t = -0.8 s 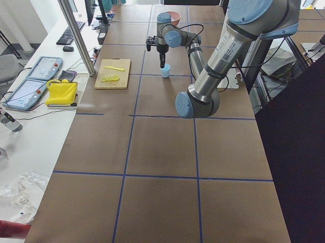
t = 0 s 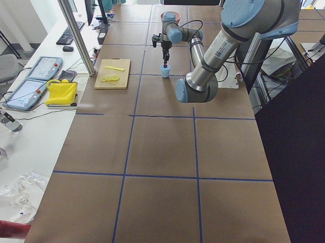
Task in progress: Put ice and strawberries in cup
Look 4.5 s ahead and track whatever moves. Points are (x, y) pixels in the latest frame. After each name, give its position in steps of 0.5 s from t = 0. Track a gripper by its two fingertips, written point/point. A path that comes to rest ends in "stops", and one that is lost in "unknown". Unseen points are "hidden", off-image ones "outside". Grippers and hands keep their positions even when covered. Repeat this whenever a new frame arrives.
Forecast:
robot gripper: (166, 66)/(166, 64) (161, 72)/(162, 70) (157, 77)/(158, 75) (149, 105)/(151, 104) (140, 141)/(143, 139) (134, 168)/(138, 167) (135, 173)/(139, 171) stops

